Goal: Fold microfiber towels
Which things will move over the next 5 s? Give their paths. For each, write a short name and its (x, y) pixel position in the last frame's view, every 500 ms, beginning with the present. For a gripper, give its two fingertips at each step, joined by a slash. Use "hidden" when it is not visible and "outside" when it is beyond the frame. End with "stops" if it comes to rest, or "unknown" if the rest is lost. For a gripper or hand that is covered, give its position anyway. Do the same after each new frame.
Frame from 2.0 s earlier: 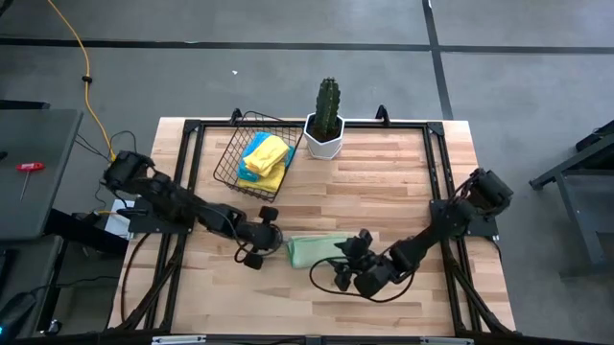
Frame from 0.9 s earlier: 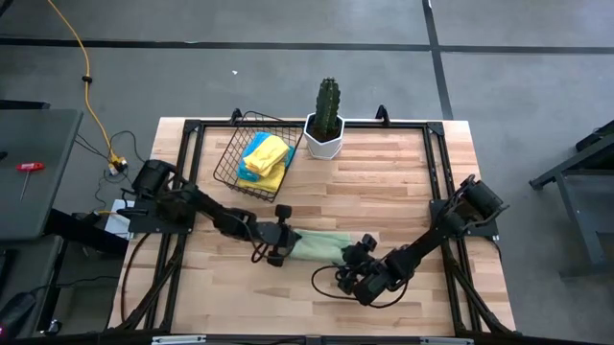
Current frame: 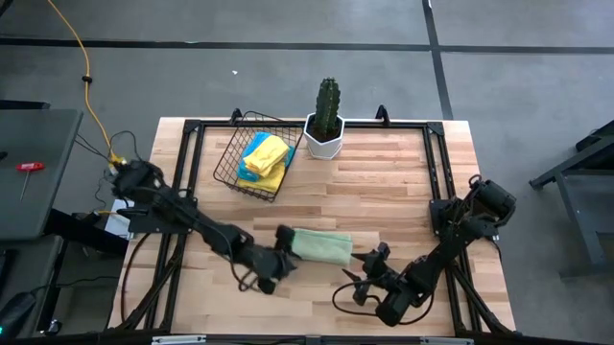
light green microfiber towel: (321, 247) (319, 245) (312, 236) (297, 201) (270, 128) (270, 129) (272, 146) (272, 158) (272, 162) stops
robot's left gripper: (300, 256)/(298, 264) (311, 247)/(305, 261) (306, 241)/(305, 244) (290, 214)/(290, 214) (255, 123)/(255, 123) (260, 133)/(260, 133) (254, 139)/(254, 139) (268, 163)/(269, 165) (273, 165)/(275, 173) (290, 155)/(291, 165) (292, 146)/(292, 146)

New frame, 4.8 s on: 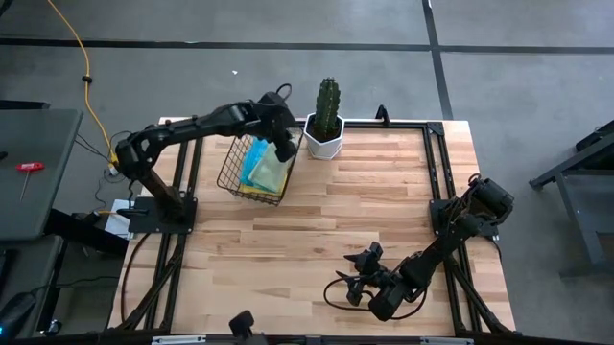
robot's left gripper: (292, 139)/(292, 139) (284, 151)/(284, 151) (286, 123)/(286, 123) (258, 173)/(258, 173) (237, 179)/(237, 179) (245, 203)/(245, 203) stops
robot's right gripper: (336, 272)/(344, 258) (336, 272)/(344, 258) (336, 272)/(343, 258) (335, 271)/(343, 257) (335, 264)/(343, 251) (351, 243)/(360, 232) (388, 205)/(388, 204) (389, 203)/(389, 203) (366, 183)/(366, 183) (375, 193)/(375, 193) (384, 198)/(384, 198)

